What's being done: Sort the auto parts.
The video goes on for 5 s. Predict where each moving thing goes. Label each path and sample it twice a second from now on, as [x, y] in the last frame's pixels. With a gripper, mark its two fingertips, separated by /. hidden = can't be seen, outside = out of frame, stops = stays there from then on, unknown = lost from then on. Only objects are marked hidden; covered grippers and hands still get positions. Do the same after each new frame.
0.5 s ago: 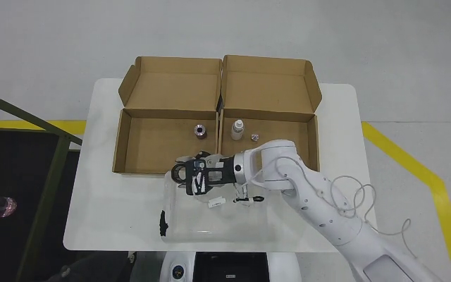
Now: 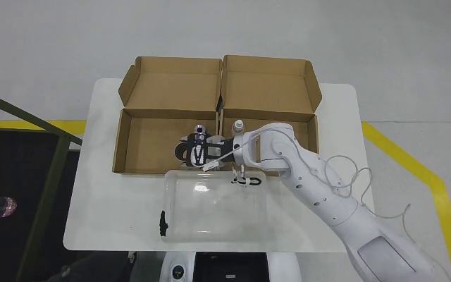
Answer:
black cylindrical bushing: [184, 152] [189, 151] [193, 151] [197, 150] hidden hidden hidden hidden [197, 150] stops
robot's right gripper: [183, 164]/[184, 142] [187, 158]/[189, 139] [190, 158]/[192, 140] [194, 159]/[196, 141] [192, 161]/[195, 137] [179, 164]/[181, 132] [189, 171]/[194, 128] [222, 176]/[236, 129] [262, 169]/[291, 125] [292, 168]/[328, 133] [303, 167]/[342, 134]

